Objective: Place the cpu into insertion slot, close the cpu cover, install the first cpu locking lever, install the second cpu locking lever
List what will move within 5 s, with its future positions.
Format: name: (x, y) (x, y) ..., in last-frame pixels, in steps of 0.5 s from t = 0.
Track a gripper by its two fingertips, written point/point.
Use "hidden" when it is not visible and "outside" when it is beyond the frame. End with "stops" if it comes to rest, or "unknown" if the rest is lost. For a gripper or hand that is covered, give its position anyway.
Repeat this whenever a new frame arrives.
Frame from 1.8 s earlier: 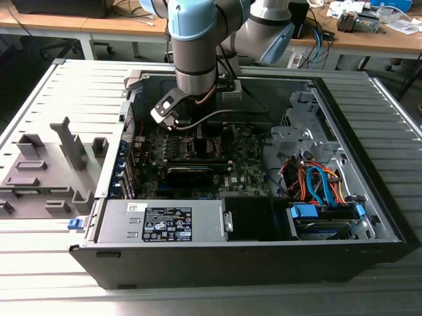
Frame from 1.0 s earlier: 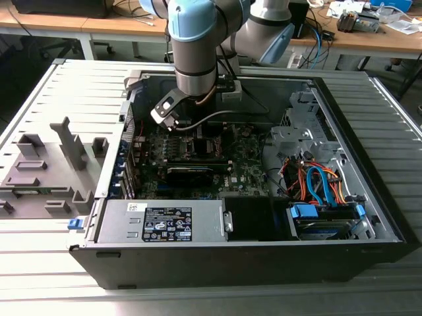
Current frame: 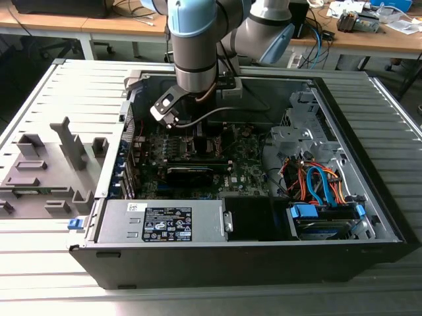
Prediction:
gripper: (201, 154)/(201, 139) (201, 153)/(201, 138) (202, 153)/(201, 138) (202, 148)/(202, 144) (203, 142)/(203, 142) (203, 139)/(203, 139) (201, 139)/(201, 139) (199, 139)/(199, 139) (199, 139)/(199, 138) (199, 137)/(199, 137) (199, 134)/(199, 134)

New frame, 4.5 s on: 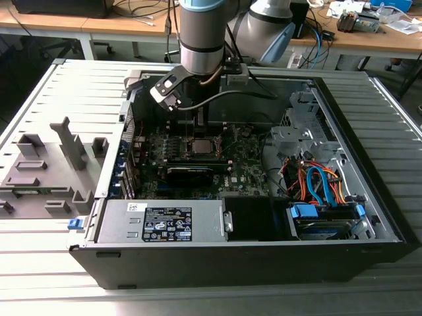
gripper: (199, 137)/(199, 137) (199, 134)/(199, 134) (199, 131)/(199, 131) (199, 129)/(199, 129) (199, 125)/(199, 125) (200, 121)/(200, 121) (200, 120)/(200, 120) (201, 120)/(201, 120) (204, 120)/(204, 120) (205, 120)/(205, 120) (208, 120)/(208, 120)

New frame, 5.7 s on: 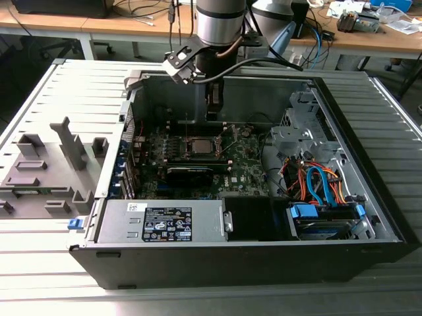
gripper: (211, 120)/(211, 120) (213, 120)/(213, 120) (215, 120)/(215, 120) (217, 120)/(217, 120) (220, 120)/(220, 120) (221, 120)/(221, 120) (224, 120)/(224, 120) (227, 120)/(227, 120) (229, 120)/(229, 120) (232, 120)/(232, 120) (236, 121)/(236, 120)

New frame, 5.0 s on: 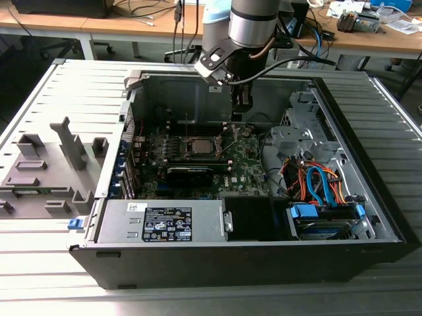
gripper: (236, 121)/(236, 120) (238, 121)/(238, 121) (241, 121)/(241, 121) (243, 122)/(243, 122) (245, 123)/(244, 123) (246, 124)/(246, 124) (247, 126)/(247, 126) (247, 128)/(247, 128) (247, 131)/(247, 131) (246, 133)/(246, 133) (244, 134)/(244, 134)

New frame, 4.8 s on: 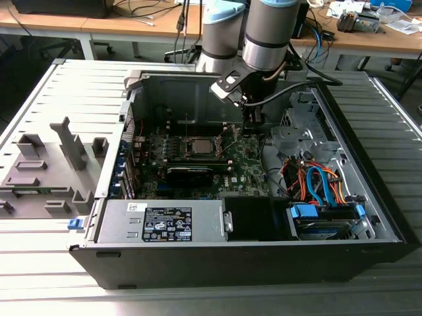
metal CPU socket cover: (228, 139) (228, 139) (226, 138) (225, 137) (223, 136) (222, 136) (221, 136) (220, 136) (218, 136) (213, 139) (202, 146)
gripper: (245, 134)/(245, 134) (242, 134)/(242, 134) (238, 134)/(238, 134) (236, 134)/(236, 134) (233, 134)/(233, 134) (231, 134)/(231, 134) (229, 135)/(229, 134) (228, 135)/(228, 134) (226, 135)/(226, 135) (224, 135)/(224, 135) (222, 135)/(222, 135)

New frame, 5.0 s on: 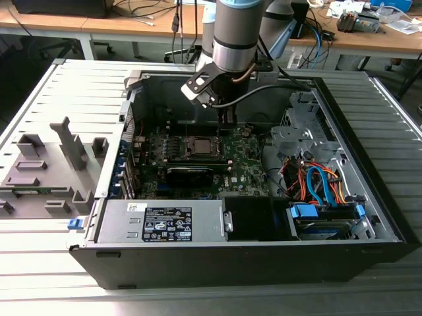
gripper: (222, 135)/(222, 135) (220, 136)/(220, 135) (217, 136)/(217, 136) (217, 138)/(217, 137) (216, 138)/(216, 138) (215, 139)/(215, 139) (214, 140)/(214, 140) (213, 140)/(213, 140) (212, 141)/(212, 141) stops

